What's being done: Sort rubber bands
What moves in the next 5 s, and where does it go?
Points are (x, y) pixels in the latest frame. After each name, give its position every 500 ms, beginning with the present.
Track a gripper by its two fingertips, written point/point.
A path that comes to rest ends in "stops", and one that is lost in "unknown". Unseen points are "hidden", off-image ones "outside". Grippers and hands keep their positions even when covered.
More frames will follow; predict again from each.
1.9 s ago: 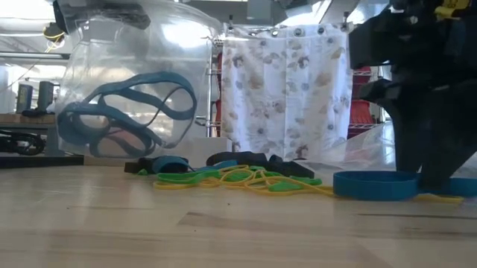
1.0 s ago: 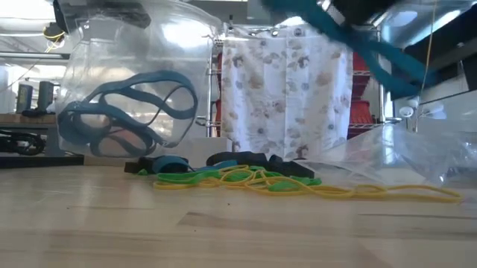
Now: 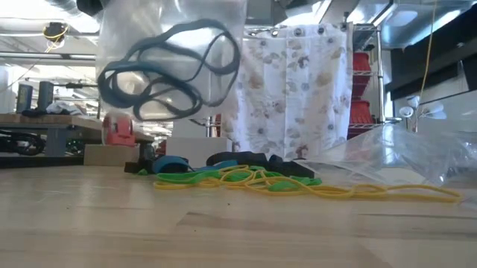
clear zipper bag with blue bands: (171, 48) (170, 57) (169, 65) (168, 73) (170, 74) (170, 67) (170, 57) (161, 51) (139, 42) (130, 49) (131, 52)
blue rubber band: hidden hidden hidden (177, 37) (179, 38) (181, 42) (195, 48) (189, 56) (164, 53) (151, 64) (151, 67)
robot's left gripper: outside outside (169, 4)/(169, 4) (182, 21)/(182, 21) (182, 21)/(182, 21) (173, 12)/(173, 12) (182, 4)/(182, 4) (178, 9)/(178, 9) outside (137, 10)/(137, 10) (138, 12)/(138, 12)
robot's right gripper: outside outside outside outside outside outside outside/(211, 1) outside (234, 72)/(236, 74) (203, 155)/(204, 152) (203, 173)/(202, 169)

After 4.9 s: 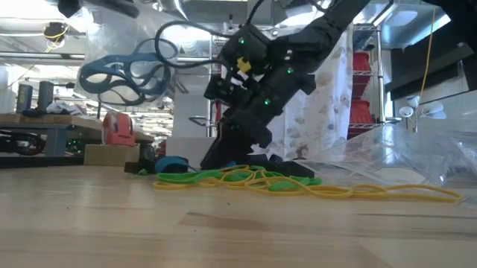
clear zipper bag with blue bands: (131, 52) (130, 53) (130, 54) (136, 61) (134, 67) (131, 69) stops
blue rubber band: (151, 67) (152, 68) (154, 70) (167, 71) (164, 75) (161, 77) stops
wide blue rubber band: (190, 165) (195, 166) (211, 142) (247, 56) (225, 110) (207, 179) (222, 190) (223, 190) (237, 193) (224, 196) (222, 195)
robot's left gripper: (138, 12)/(138, 12) (138, 12)/(138, 12) (138, 17)/(138, 17) (149, 6)/(149, 6) (144, 13)/(144, 13) stops
robot's right gripper: (203, 169)/(202, 165) (203, 179)/(202, 175) (220, 123)/(220, 123) (257, 27)/(257, 27) (252, 61)/(252, 61) (247, 177)/(248, 177) (227, 134)/(217, 127) (235, 169)/(223, 166) (281, 187)/(255, 194) (277, 204)/(249, 193) (251, 220)/(236, 210)

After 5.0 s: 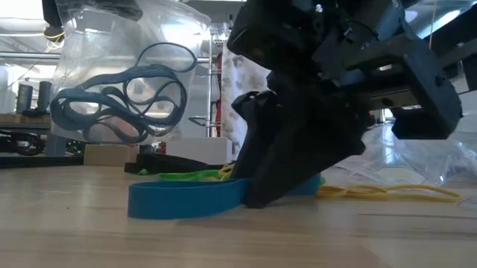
clear zipper bag with blue bands: (130, 70) (129, 69) (133, 78) (162, 58) (167, 44) (158, 42) (149, 48) (147, 62) (144, 75) (139, 81) (135, 84)
blue rubber band: (160, 80) (160, 79) (168, 91) (200, 57) (205, 42) (190, 47) (179, 60) (179, 75) (179, 91) (178, 97) (175, 100)
wide blue rubber band: (222, 195) (236, 185) (268, 2) hidden hidden hidden (201, 8) (198, 12) (195, 17) (195, 20) (192, 32)
robot's left gripper: (141, 16)/(141, 16) (141, 14)/(141, 14) (147, 21)/(147, 21) outside outside outside outside outside (166, 18)/(166, 18) stops
robot's right gripper: (251, 220)/(236, 210) (243, 180)/(242, 180) outside outside outside (193, 22)/(193, 22) (190, 16)/(190, 16) (182, 23)/(183, 23) outside/(205, 13) outside/(200, 19) (210, 45)/(216, 58)

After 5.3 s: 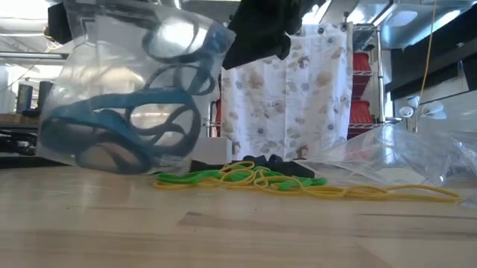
clear zipper bag with blue bands: (134, 88) (139, 85) (130, 84) (136, 82) (148, 69) (162, 56) (145, 72) (134, 84) (134, 86) (134, 88) (138, 87)
blue rubber band: (171, 106) (160, 100) (155, 93) (154, 93) (165, 69) (185, 57) (166, 71) (139, 86) (139, 88) (140, 90) (144, 91)
wide blue rubber band: (186, 49) (179, 42) (181, 40) (180, 40) (186, 27) (189, 11) (170, 11) (148, 22) hidden hidden hidden
robot's left gripper: (159, 28)/(159, 27) (158, 27)/(158, 27) (152, 22)/(152, 22) (152, 23)/(152, 23) (151, 22)/(151, 22) (148, 20)/(148, 20) (134, 19)/(134, 19) (144, 21)/(144, 21) (143, 28)/(143, 28) (145, 29)/(145, 29) (147, 30)/(147, 30)
robot's right gripper: (219, 54)/(225, 65) (215, 37)/(210, 47) (190, 56)/(184, 59) (185, 56)/(183, 58) (200, 44)/(200, 45) outside outside outside outside outside outside

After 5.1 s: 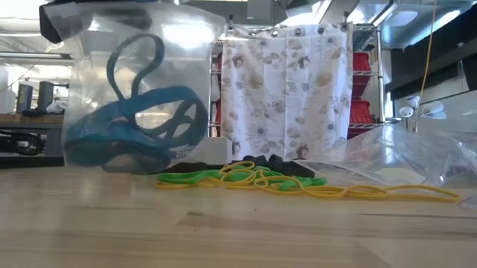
clear zipper bag with blue bands: (139, 86) (142, 83) (141, 83) (141, 82) (148, 69) (149, 70) (151, 71) (152, 72) (148, 73) (142, 77) (132, 82)
blue rubber band: (145, 91) (146, 83) (146, 83) (145, 86) (165, 65) (165, 67) (165, 68) (165, 69) (163, 69) (161, 75) (157, 88)
wide blue rubber band: hidden hidden hidden (165, 7) (195, 21) (194, 23) (192, 25) (191, 27) (191, 30) (181, 38) (155, 54)
robot's left gripper: (149, 27)/(149, 27) (151, 23)/(151, 23) (151, 23)/(151, 23) (151, 22)/(151, 22) outside outside (166, 1)/(166, 1) outside outside (163, 2)/(163, 2) (168, 26)/(168, 26)
robot's right gripper: outside outside outside outside outside outside outside outside outside (208, 20)/(204, 23) outside

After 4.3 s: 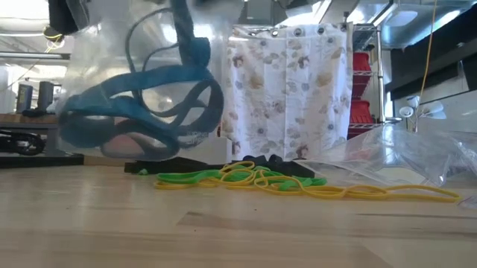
clear zipper bag with blue bands: (146, 74) (136, 80) (125, 86) (133, 96) (153, 107) (153, 107) (153, 107) (154, 106) (155, 106) (154, 101) (154, 99)
blue rubber band: (162, 70) (159, 83) (155, 96) (165, 112) (183, 124) (183, 126) (183, 127) (184, 127) (185, 127) (186, 124) (187, 123)
wide blue rubber band: (191, 31) (166, 47) (140, 63) (136, 85) (153, 105) (153, 106) (151, 107) (148, 107) (146, 108) (141, 108) (138, 109)
robot's left gripper: (164, 0)/(164, 0) (167, 28)/(167, 28) (161, 23)/(161, 23) (148, 14)/(147, 2) (80, 33)/(73, 19) (89, 49)/(83, 40) (84, 48)/(76, 38) (95, 51)/(89, 43) (95, 42)/(95, 42) (88, 22)/(88, 22) (85, 5)/(85, 5)
robot's right gripper: (205, 2)/(198, 9) (206, 10)/(205, 10) (210, 28)/(210, 28) (214, 28)/(214, 28) (215, 31)/(215, 31) (207, 25)/(207, 25) (208, 26)/(208, 26) (207, 28)/(207, 28) (206, 24)/(206, 26) outside outside/(112, 6)

